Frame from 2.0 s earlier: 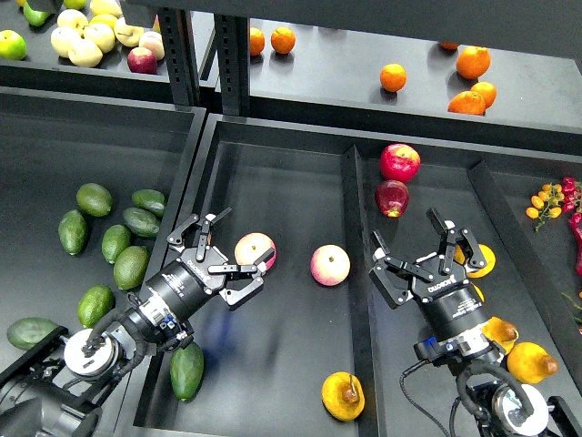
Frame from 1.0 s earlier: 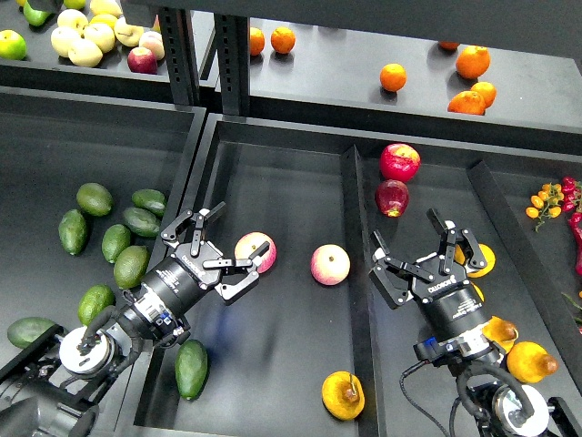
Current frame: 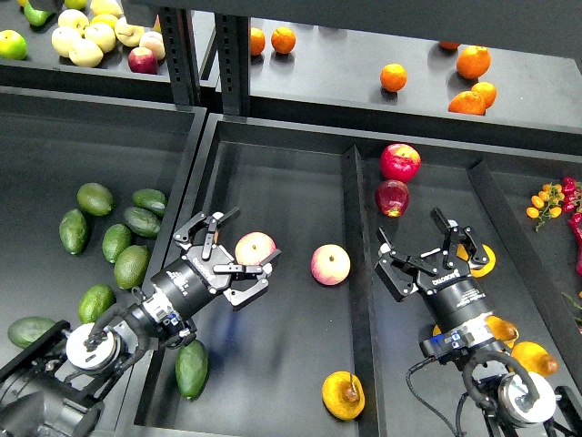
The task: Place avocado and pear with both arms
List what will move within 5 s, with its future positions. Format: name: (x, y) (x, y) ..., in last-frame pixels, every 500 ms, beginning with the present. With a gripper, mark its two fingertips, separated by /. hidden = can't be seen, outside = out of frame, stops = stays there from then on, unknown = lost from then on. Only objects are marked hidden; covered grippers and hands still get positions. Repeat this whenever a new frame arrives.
dark green avocado: (191, 369) (191, 369) (191, 369) (191, 369) (191, 369) (191, 369) (191, 369) (191, 369) (191, 369) (191, 369) (205, 377)
robot's left gripper: (243, 220)/(278, 260) (275, 213)/(276, 270) (305, 235)/(263, 268) (273, 302)/(221, 301) (219, 330)/(169, 317) (202, 339)/(152, 330) (236, 355)/(186, 348) (224, 348)/(176, 341) (216, 353)/(168, 347) (202, 366)/(172, 363) (206, 363)/(201, 363)
robot's right gripper: (429, 218)/(380, 234) (475, 192)/(426, 198) (474, 176)/(427, 181) (471, 162)/(425, 166) (463, 152)/(417, 157) (452, 146)/(406, 153) (445, 147)/(399, 155) stops

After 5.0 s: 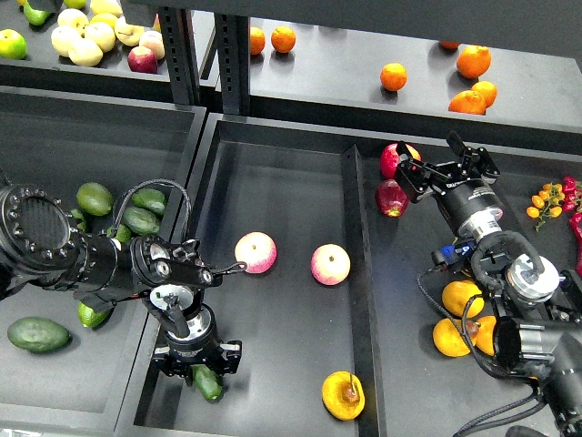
dark green avocado: (206, 378) (221, 337) (238, 227) (191, 241) (129, 259) (126, 270) (80, 264) (14, 262) hidden hidden hidden
robot's left gripper: (207, 359)/(203, 359) (245, 271)/(240, 271) (219, 215)/(213, 216) (101, 213)/(94, 215) (107, 258)/(99, 262) (136, 268)/(110, 280) (161, 253)/(118, 274) (212, 150)/(188, 192) (224, 106)/(247, 164) (195, 219)/(234, 256) (181, 244)/(222, 278)
robot's right gripper: (442, 146)/(397, 153) (440, 145)/(395, 153) (438, 137)/(392, 146) (438, 140)/(392, 148) (436, 158)/(390, 166) (436, 173)/(391, 180) (435, 178)/(390, 185) (429, 184)/(385, 192) (405, 184)/(360, 200) (398, 190)/(362, 233) (356, 204)/(346, 262)

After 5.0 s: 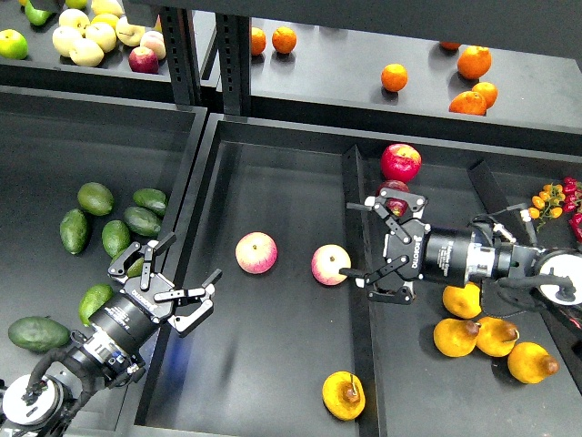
yellow pear: (343, 396) (343, 396) (343, 396) (343, 396) (343, 396) (343, 396) (342, 398) (341, 396) (372, 373) (443, 359) (454, 385)
robot's right gripper: (351, 210)/(344, 268) (333, 305)/(351, 356) (351, 338)/(376, 385) (353, 372)/(378, 413) (348, 368)/(369, 402) (349, 375)/(367, 406) (348, 381)/(357, 397) (340, 353)/(345, 366) (409, 286)/(412, 300) (464, 369)/(470, 386) (462, 362)/(474, 399)

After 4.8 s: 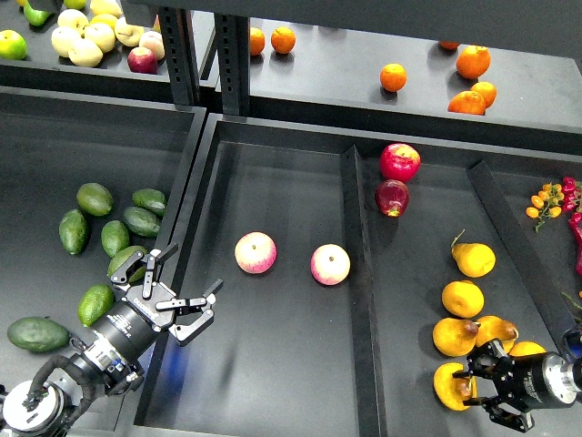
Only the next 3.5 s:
robot's left gripper: (183, 254)/(222, 289) (182, 254)/(222, 288) (183, 254)/(223, 289) (182, 255)/(222, 290) (186, 261)/(224, 296) (193, 266)/(230, 301) (209, 212)/(245, 248) (220, 204)/(256, 242)
robot's right gripper: (465, 370)/(473, 391) (466, 352)/(483, 402) (495, 220)/(486, 272) (377, 174)/(347, 214) (416, 197)/(374, 221) (375, 244)/(334, 272) (391, 226)/(347, 250) (432, 195)/(383, 207)

